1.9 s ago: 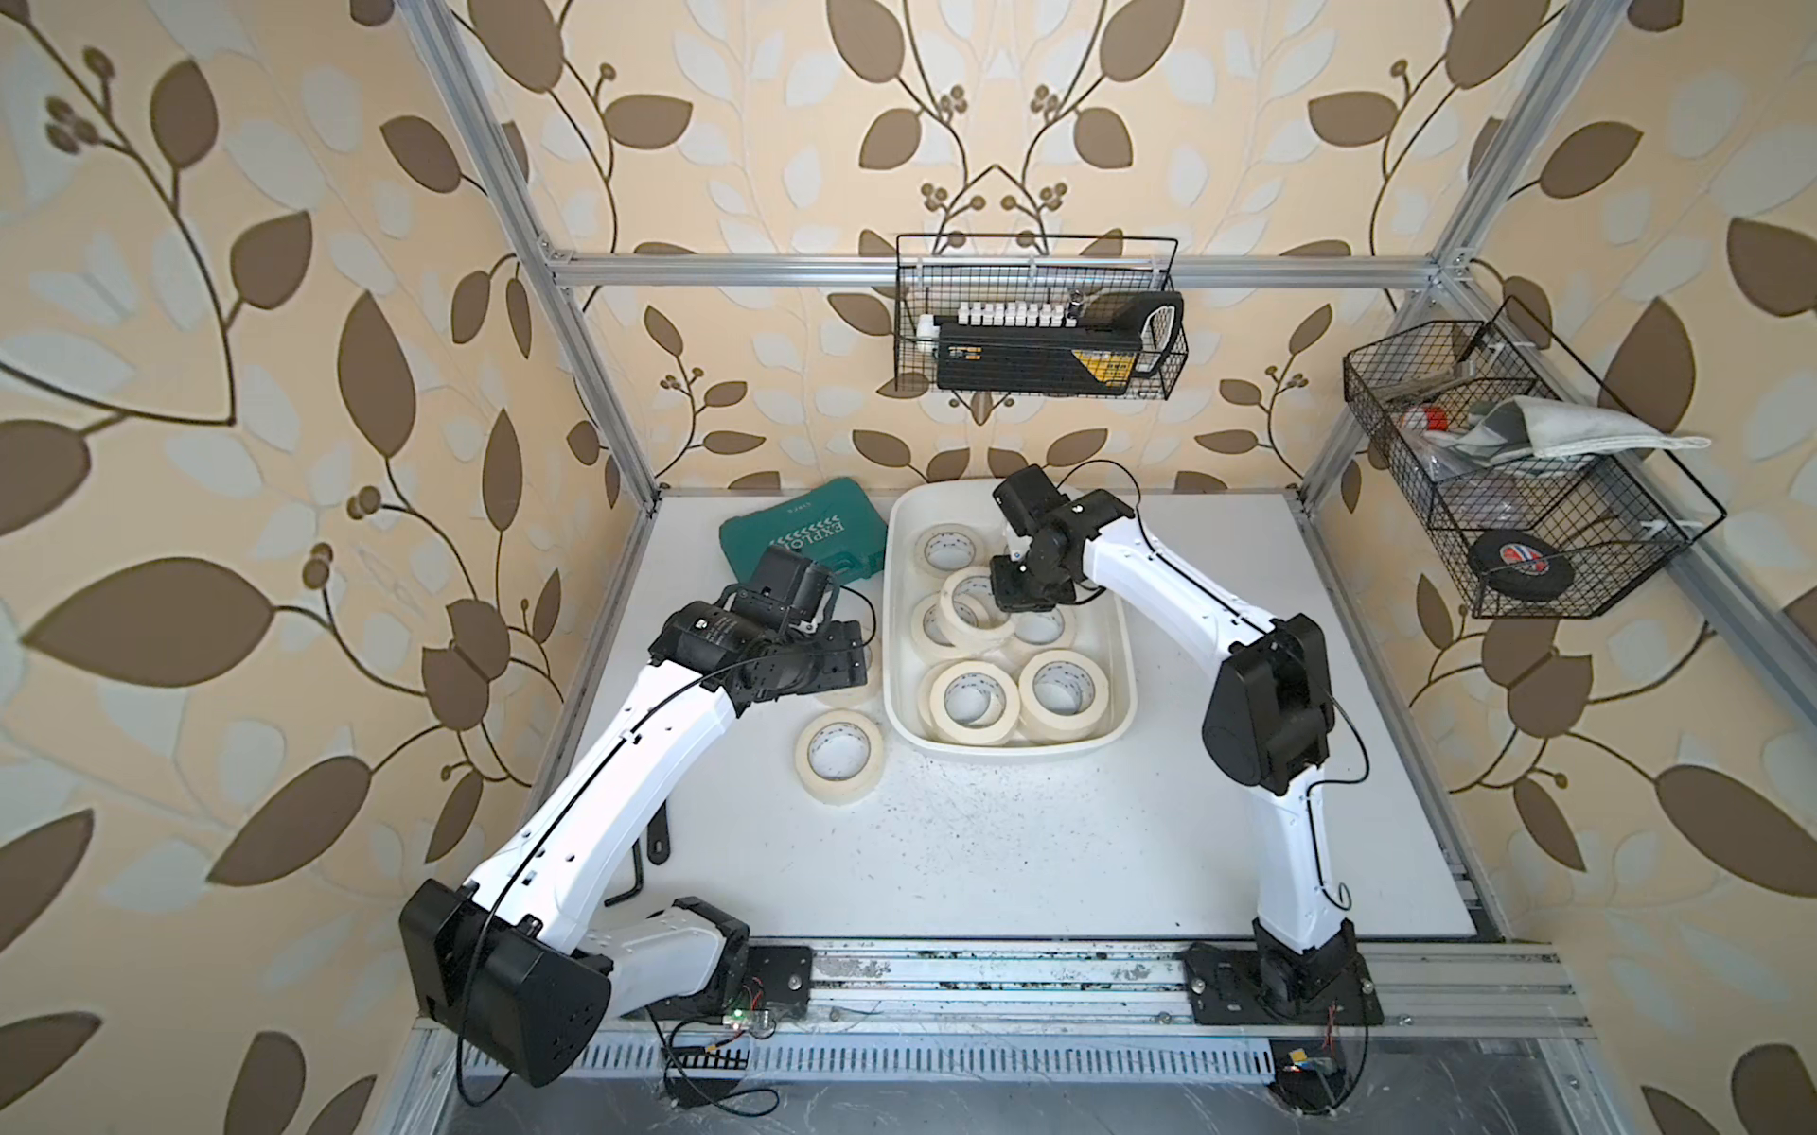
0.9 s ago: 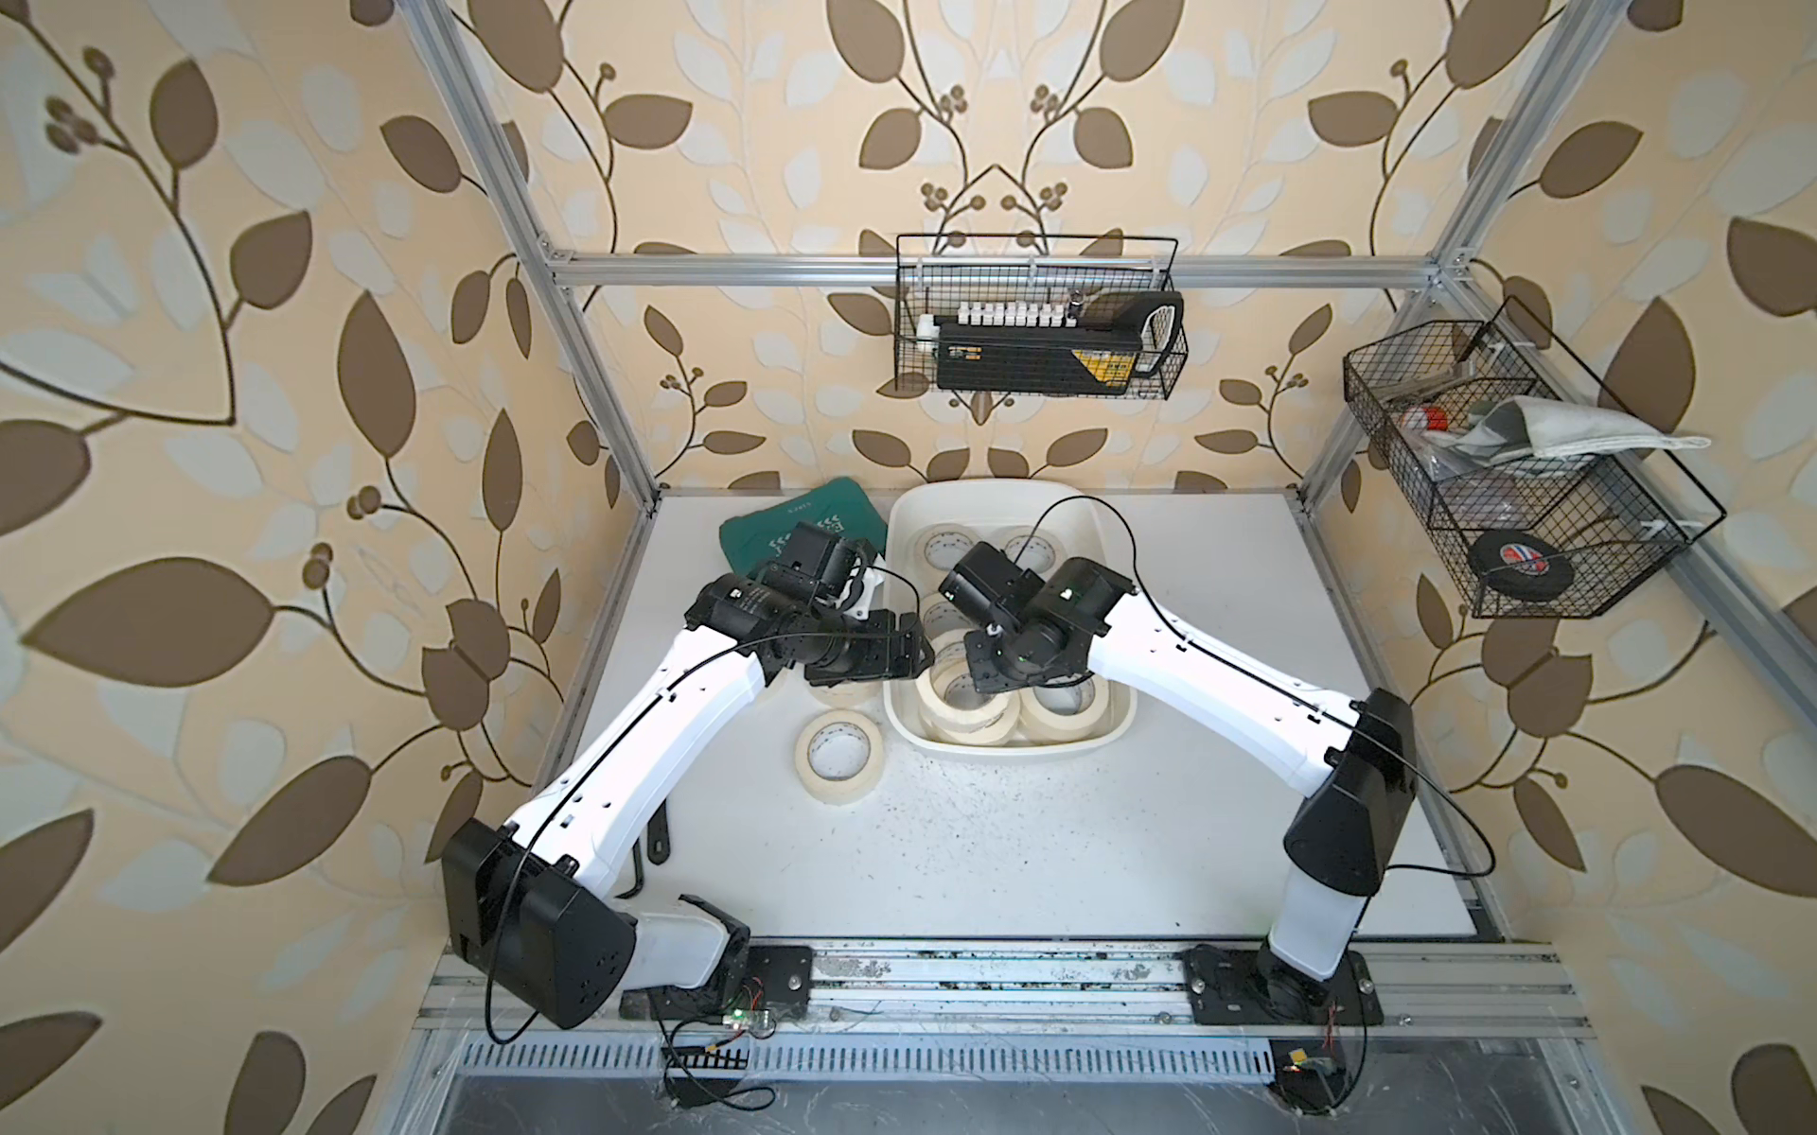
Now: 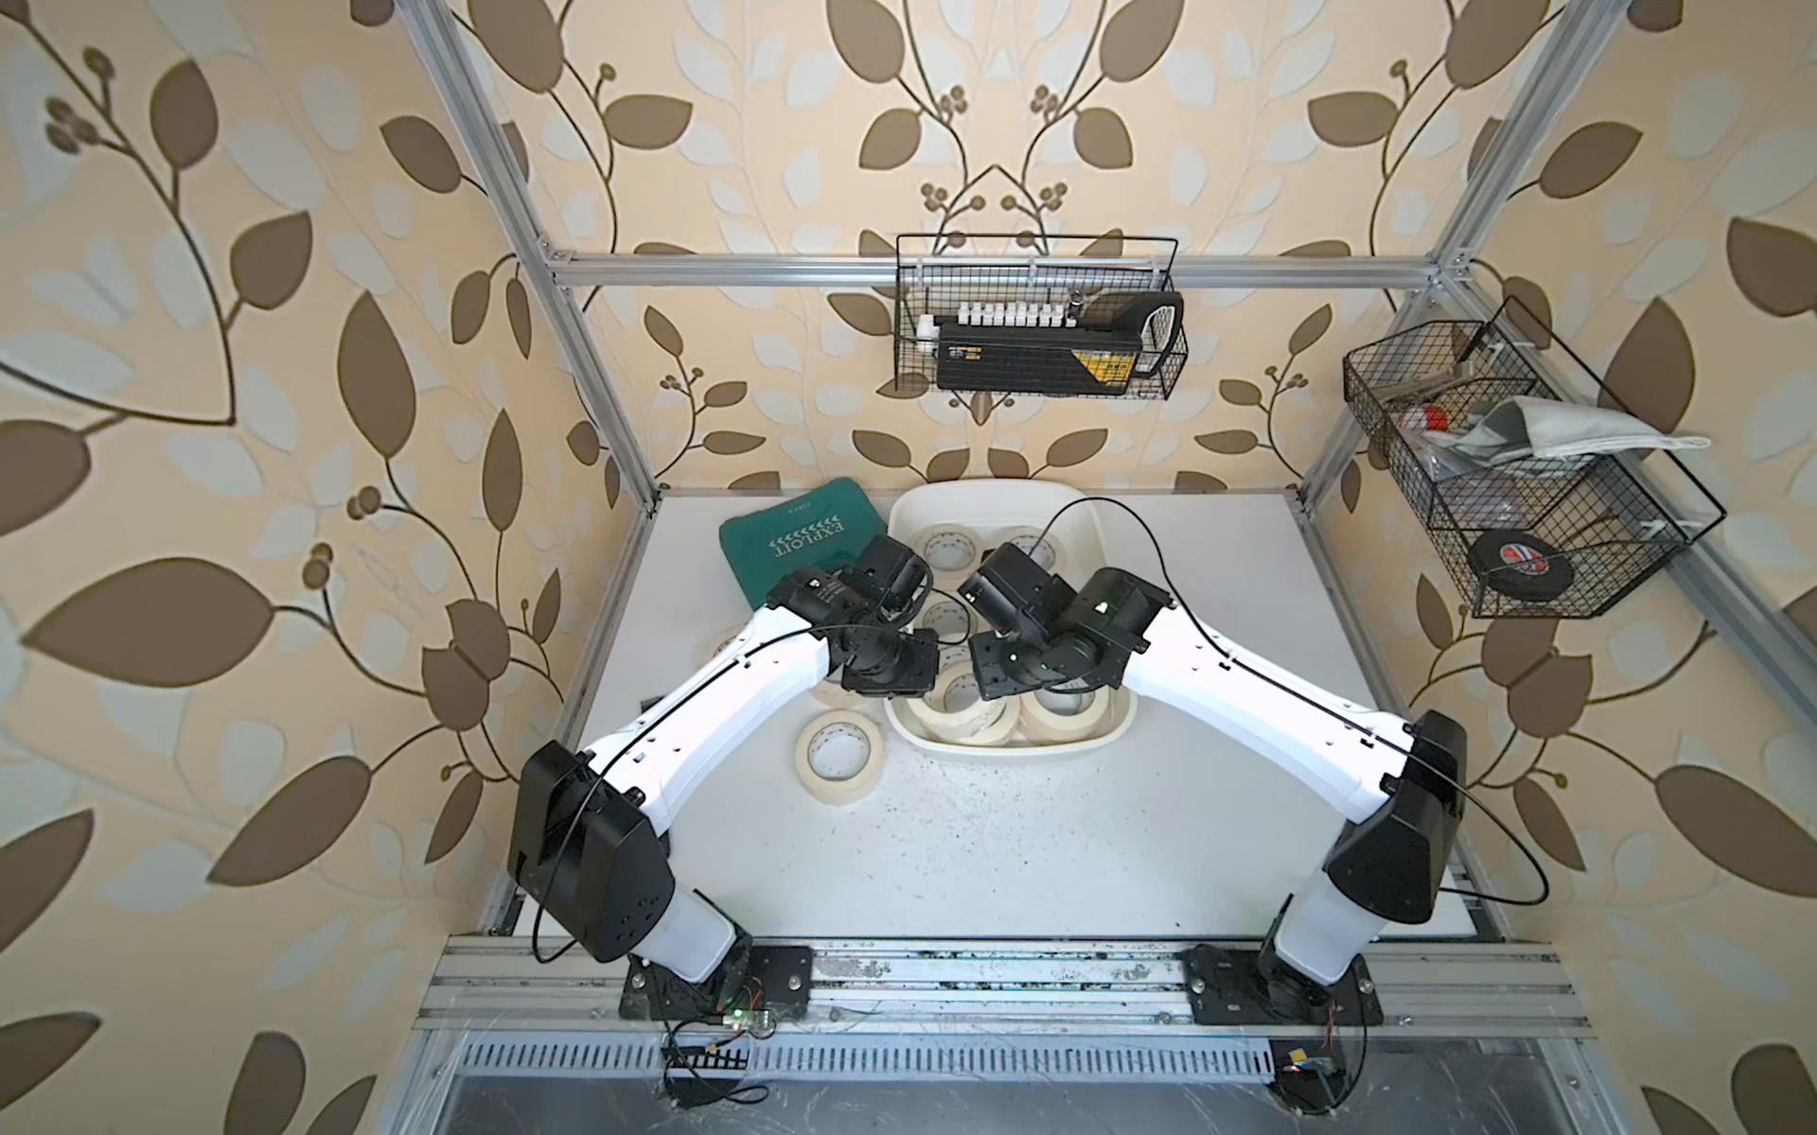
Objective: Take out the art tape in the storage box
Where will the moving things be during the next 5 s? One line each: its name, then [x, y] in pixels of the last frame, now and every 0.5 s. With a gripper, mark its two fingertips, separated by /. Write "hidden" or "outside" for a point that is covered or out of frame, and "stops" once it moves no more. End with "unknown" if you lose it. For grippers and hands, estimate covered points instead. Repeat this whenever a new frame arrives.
cream masking tape roll: [957, 695] [908, 675] [792, 715] [757, 733] [743, 752] stops
left gripper: [926, 690]/[928, 670] [875, 687]/[880, 670] [761, 735]/[758, 718] [728, 755]/[723, 740] [718, 774]/[712, 760] [710, 772]/[704, 758] [713, 772]/[707, 757] [721, 772]/[713, 755] [752, 717]/[725, 687] [802, 676]/[773, 631] [828, 675]/[809, 624]
right gripper: [985, 695]/[980, 655] [1008, 672]/[1002, 616] [1036, 667]/[1028, 610] [1034, 674]/[1025, 620] [1027, 675]/[1019, 619] [1019, 675]/[1014, 621] [1020, 675]/[1014, 621] [1026, 669]/[1022, 615] [1049, 669]/[1044, 617] [1068, 672]/[1062, 625] [1073, 679]/[1099, 663]

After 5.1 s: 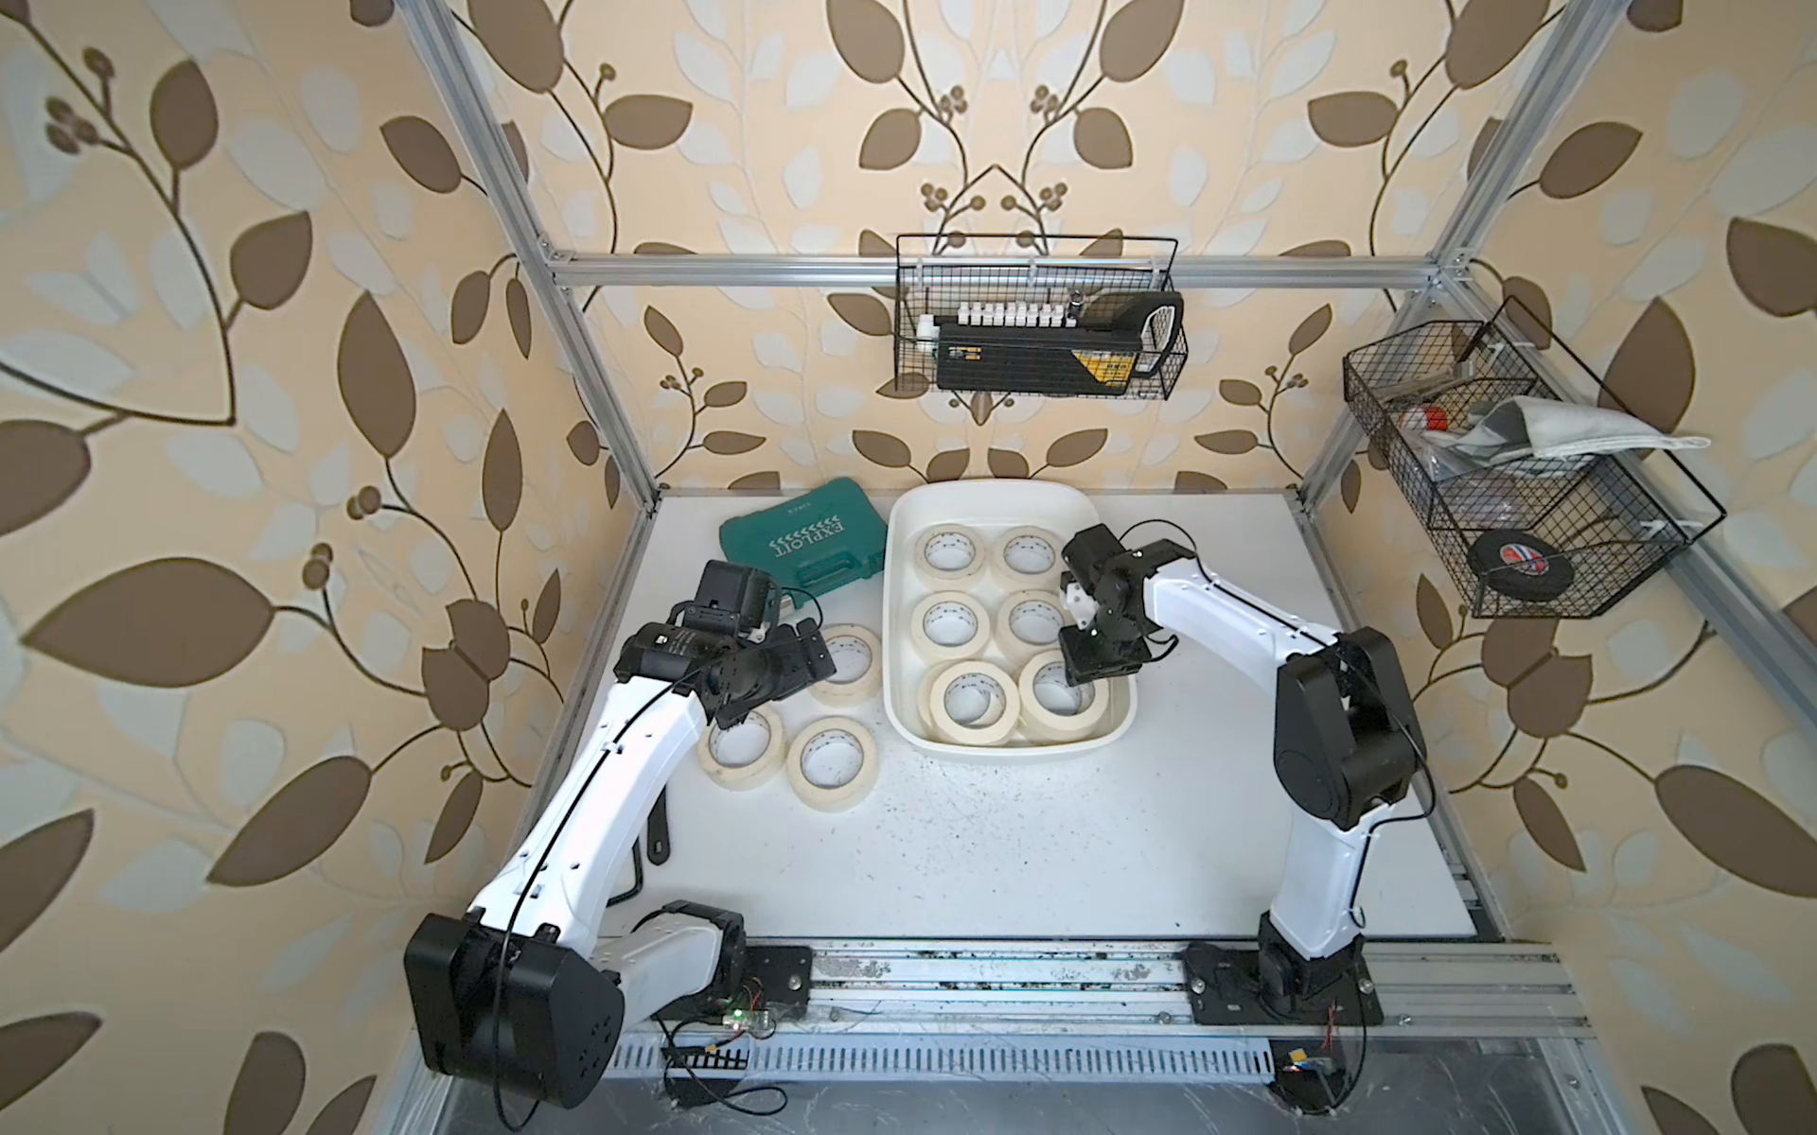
cream masking tape roll: [1062, 692] [1070, 675] [1093, 630] [1083, 636] [1065, 648] [1052, 655] [1031, 657] [990, 689] [959, 782] [941, 838] [925, 834]
left gripper: [832, 675]/[815, 624] [875, 664]/[866, 610] [982, 644]/[988, 587] [1041, 662]/[1052, 609] [1046, 666]/[1059, 616] [1031, 660]/[1042, 636] [1005, 669]/[1014, 652] [959, 699]/[966, 682] [928, 783]/[934, 766] [909, 835]/[917, 818] [892, 836]/[898, 819]
right gripper: [1073, 681]/[1107, 672] [1093, 667]/[1110, 661] [1121, 636]/[1121, 616] [1111, 644]/[1111, 624] [1093, 653]/[1093, 633] [1081, 661]/[1078, 634] [1081, 655]/[1073, 603] [1090, 639]/[1079, 588] [1090, 637]/[1079, 586] [1086, 642]/[1076, 590] [1078, 648]/[1069, 597]

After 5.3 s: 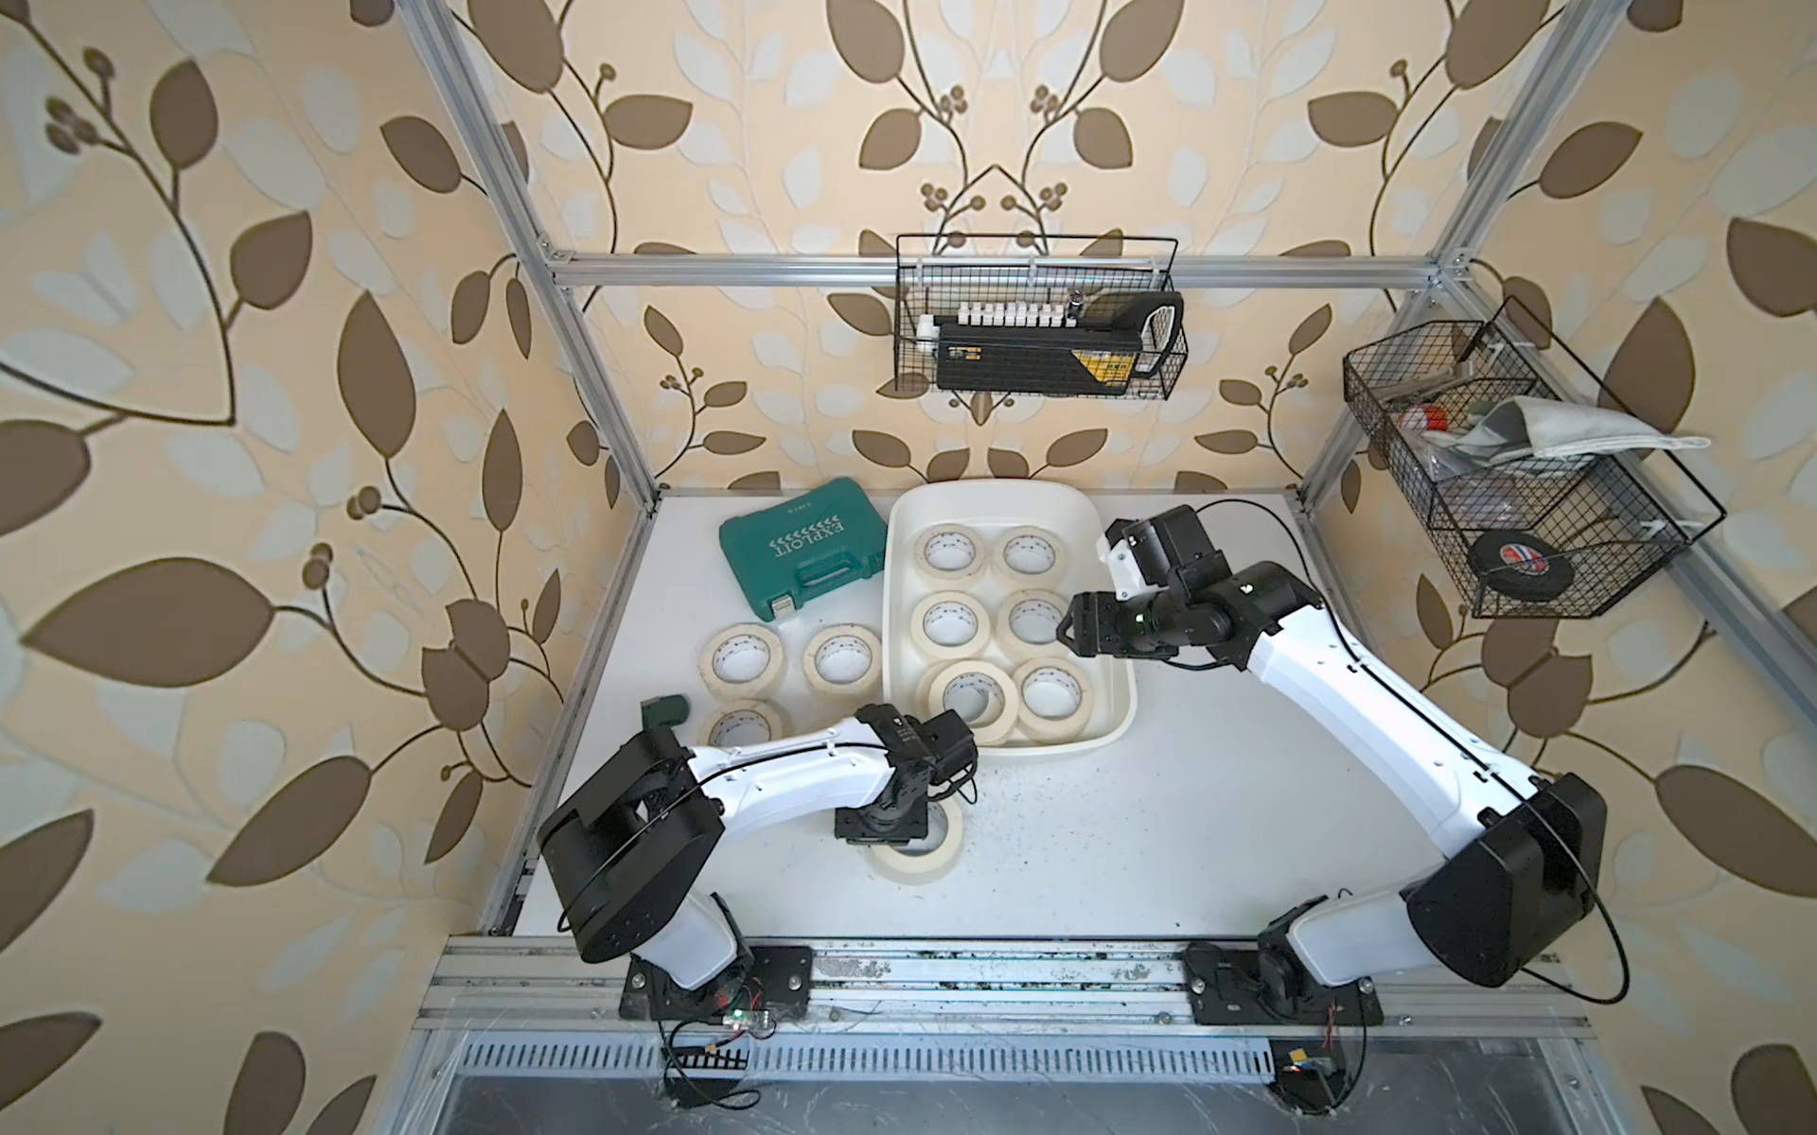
cream masking tape roll: [971, 701] [971, 701] [971, 701] [971, 701] [971, 701] [971, 701] [982, 693] [1030, 694] [1080, 695] [1101, 711] [1094, 712]
left gripper: [880, 837]/[886, 820] [867, 829]/[873, 812] [884, 780]/[885, 739] [868, 740]/[870, 687] [863, 738]/[869, 684] [871, 740]/[877, 686] [880, 738]/[883, 684] [940, 719]/[950, 668] [1004, 699]/[1022, 650] [1066, 706]/[1086, 657] [1060, 709]/[1074, 682]
right gripper: [1073, 653]/[1065, 602] [1055, 658]/[1049, 607] [1036, 667]/[1032, 616] [1015, 677]/[1012, 626] [992, 694]/[989, 648] [999, 698]/[1015, 690] [1007, 693]/[1022, 687] [1056, 697]/[1064, 685] [1108, 703]/[1109, 684] [1129, 717]/[1126, 697] [1125, 726]/[1119, 679]

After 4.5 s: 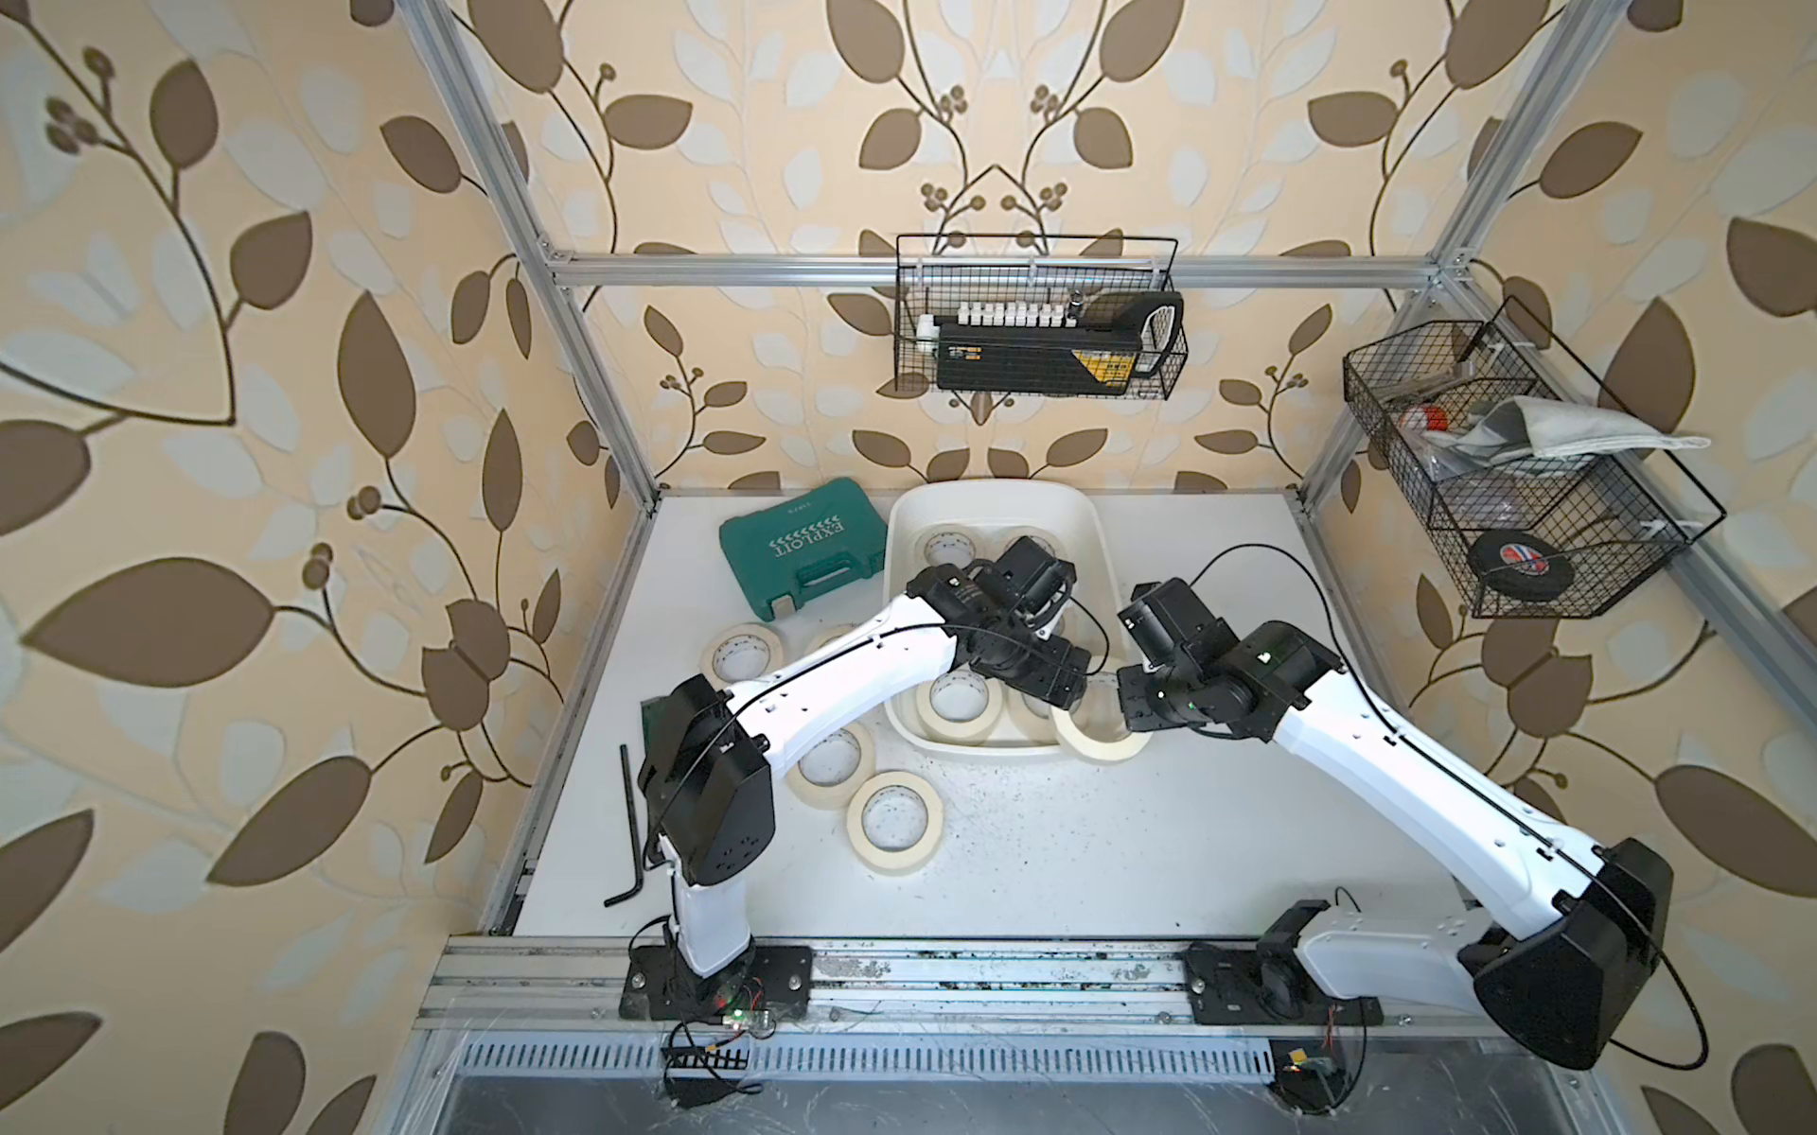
cream masking tape roll: [1101, 712] [1093, 712] [1061, 792] [1014, 832] [1005, 827] stops
left gripper: [1070, 707]/[1090, 658] [1059, 709]/[1073, 684] [1029, 784]/[1041, 766] [981, 836]/[992, 819] [969, 835]/[980, 821] [956, 824]/[999, 830] [978, 725]/[987, 679] [921, 700]/[963, 692] [916, 691]/[955, 693] [924, 690]/[945, 692] [932, 669]/[949, 672]
right gripper: [1130, 718]/[1127, 698] [1124, 726]/[1119, 678] [1134, 731]/[1124, 676] [1128, 730]/[1117, 675] [1125, 732]/[1116, 675] [1124, 732]/[1116, 675] [1124, 732]/[1116, 675] [1122, 730]/[1111, 675] [1117, 729]/[1108, 675] [1116, 729]/[1107, 675] [1107, 713]/[1098, 659]

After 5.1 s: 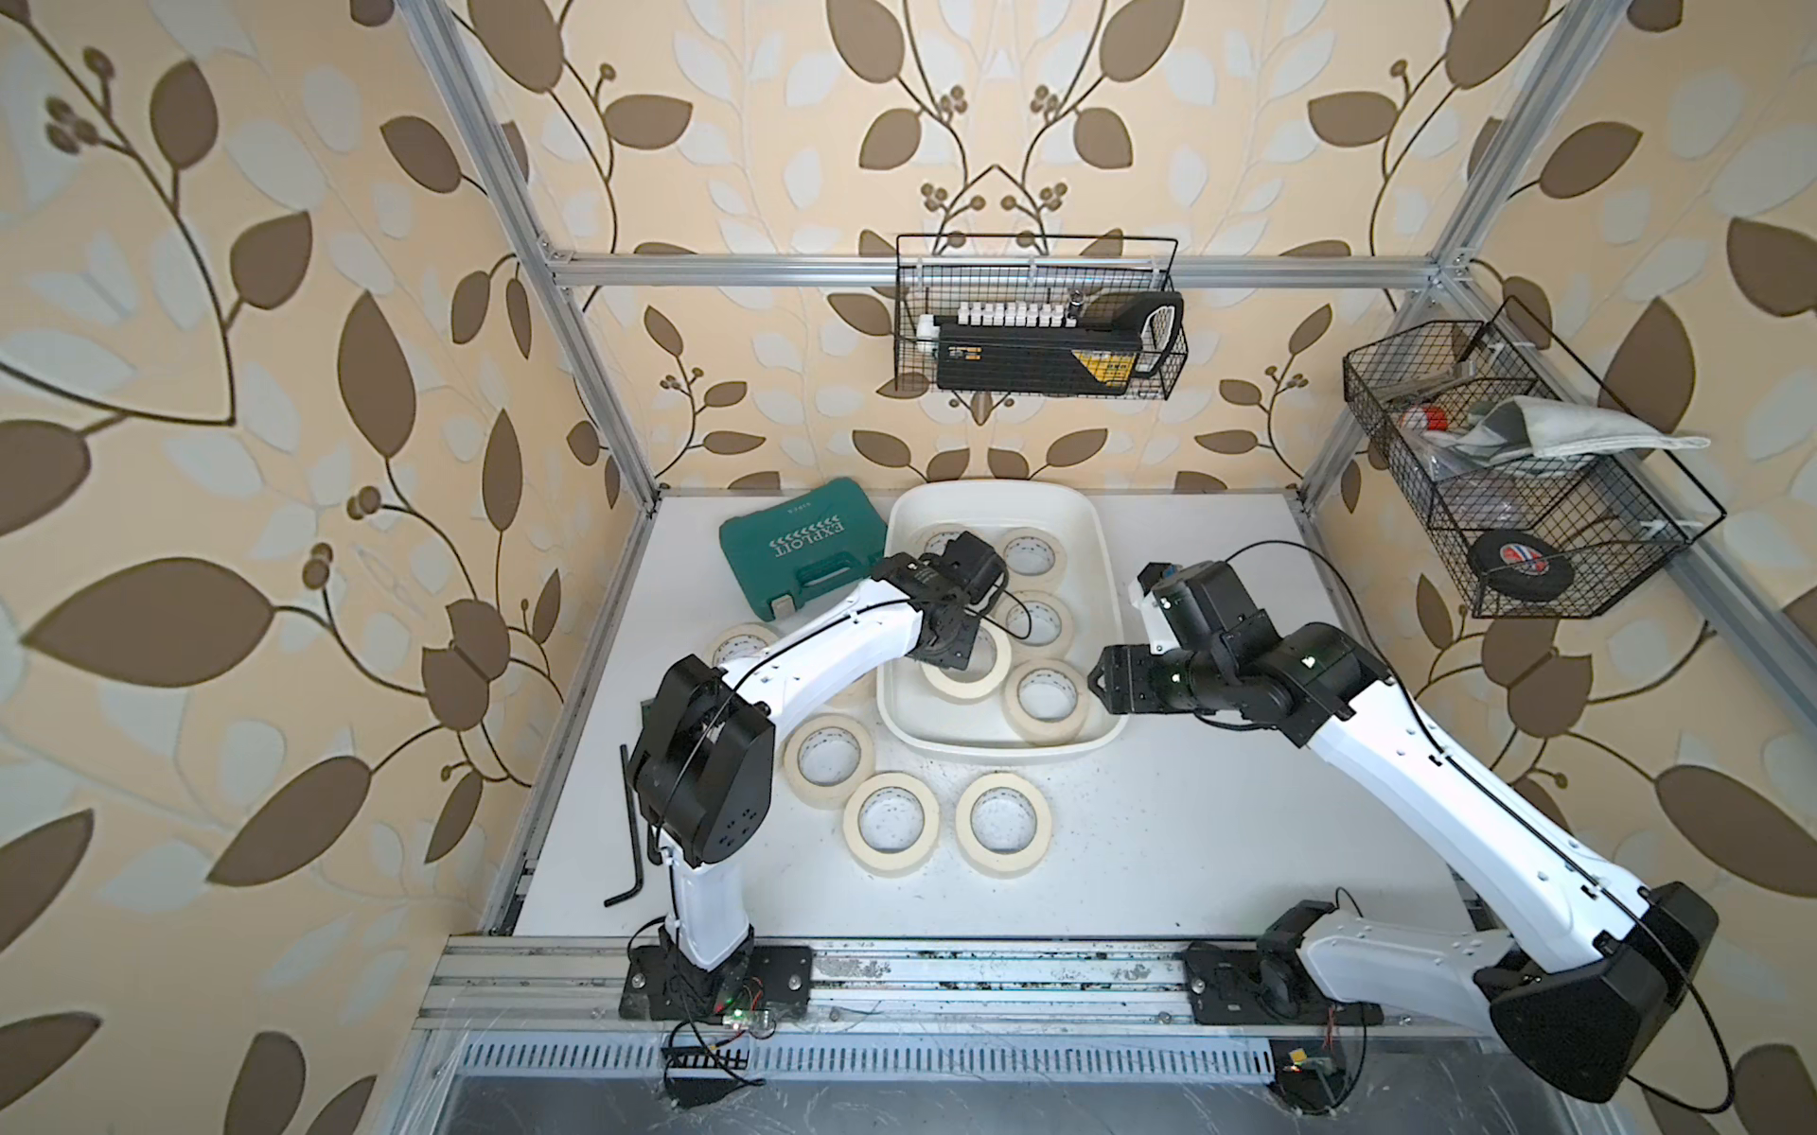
cream masking tape roll: [965, 655] [1003, 660] [1011, 667] [1032, 656] [1081, 622] [1156, 583] [1158, 587] [1147, 576] stops
left gripper: [934, 664]/[951, 667] [977, 667]/[993, 669] [987, 674]/[1003, 672] [1006, 677]/[1026, 657] [1022, 681]/[1042, 625] [993, 687]/[1012, 624] [985, 701]/[1002, 638] [980, 701]/[999, 641] [977, 698]/[996, 636] [974, 678]/[985, 619] [940, 633]/[977, 624]
right gripper: [1104, 709]/[1096, 655] [1069, 685]/[1061, 632] [1053, 675]/[1045, 630] [1065, 661]/[1061, 632] [1107, 631]/[1108, 611] [1182, 590]/[1188, 580] [1178, 590]/[1192, 596] [1164, 579]/[1178, 587] [1150, 570]/[1170, 579] [1155, 556]/[1167, 511] [1161, 562]/[1175, 514]

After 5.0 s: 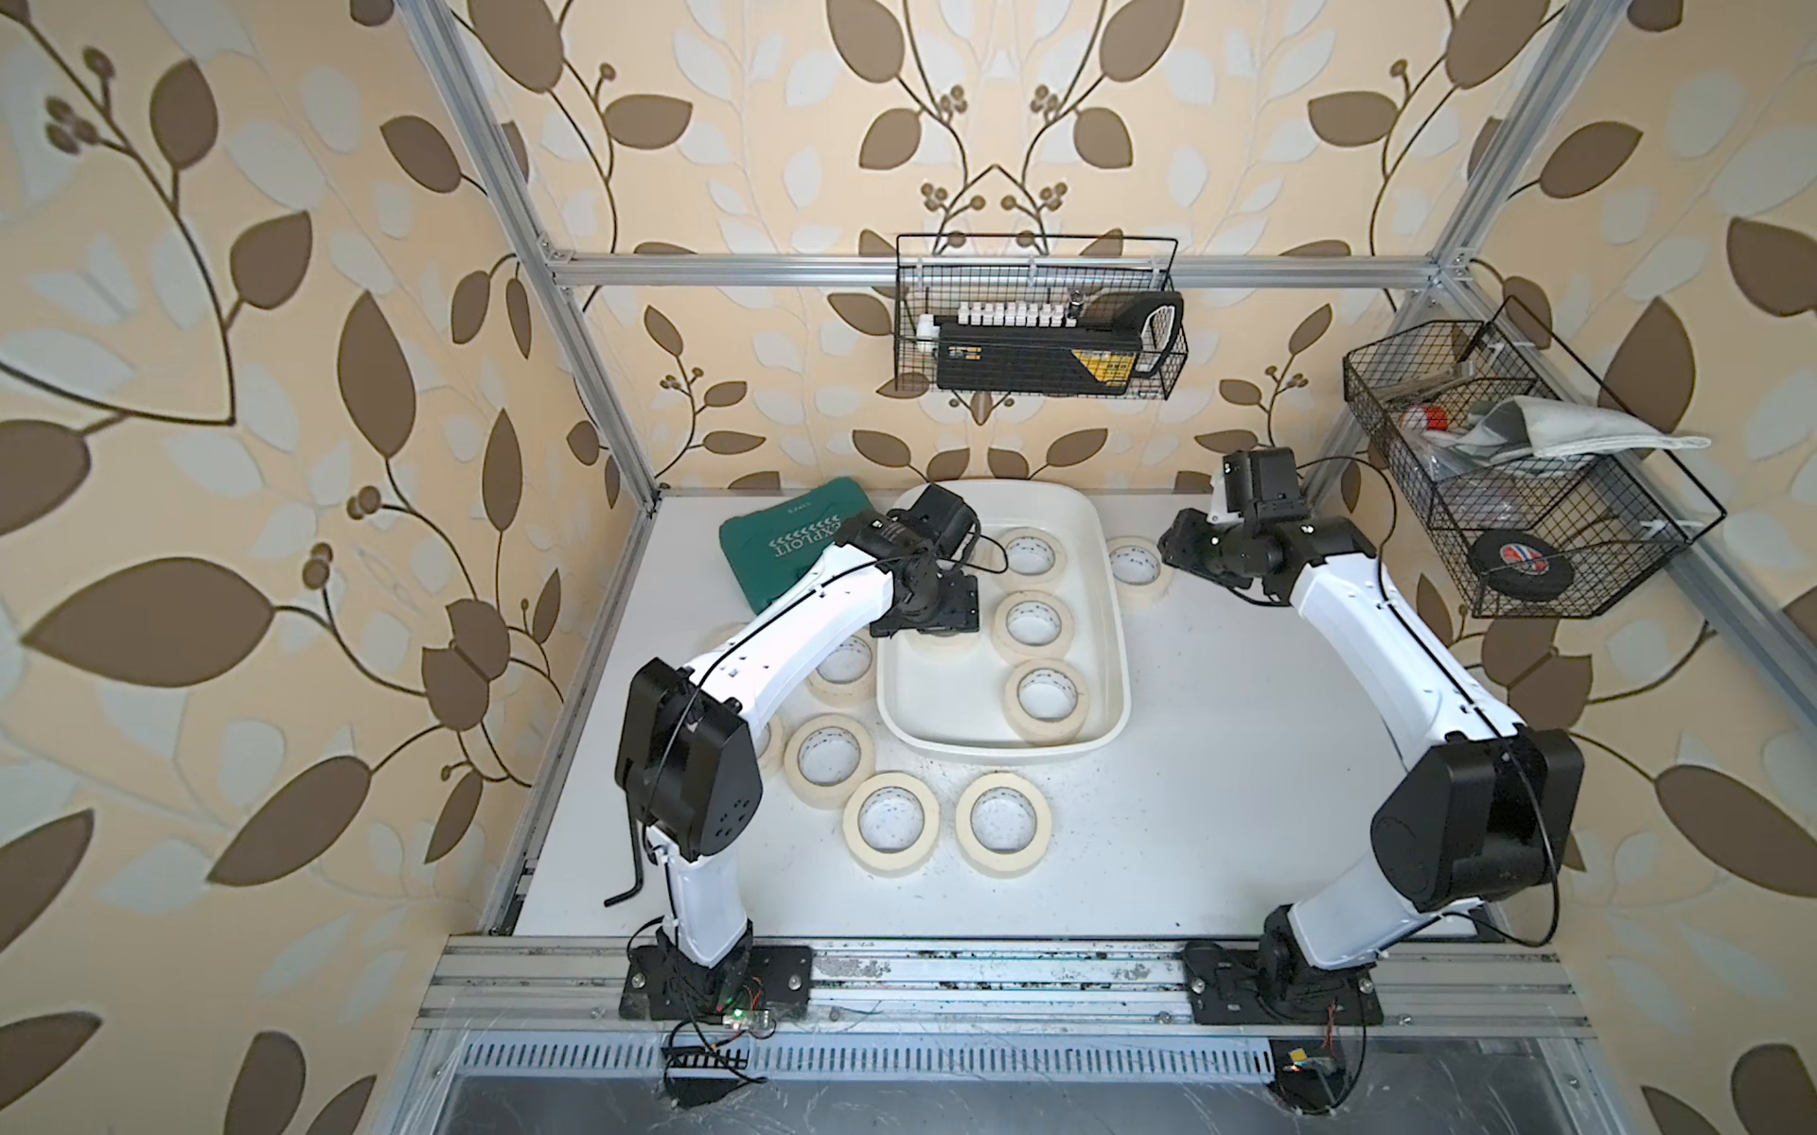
cream masking tape roll: [951, 624] [951, 624] [951, 624] [951, 624] [951, 627] [957, 641] [1002, 613] [1048, 636] [1046, 634] [1081, 617] [1141, 591]
left gripper: [940, 633]/[977, 624] [911, 647]/[965, 633] [910, 645]/[965, 629] [911, 650]/[965, 630] [920, 644]/[943, 638] [926, 650]/[943, 647] [971, 619]/[988, 619] [1022, 641]/[1039, 636] [1024, 639]/[1043, 634] [1012, 626]/[1025, 609] [991, 604]/[992, 569]
right gripper: [1161, 562]/[1175, 514] [1164, 590]/[1181, 542] [1160, 592]/[1178, 544] [1158, 593]/[1175, 545] [1155, 593]/[1173, 545] [1153, 593]/[1170, 545] [1139, 593]/[1158, 545] [1082, 630]/[1082, 573] [1082, 642]/[1080, 591] [1116, 631]/[1115, 590] [1172, 603]/[1175, 574]

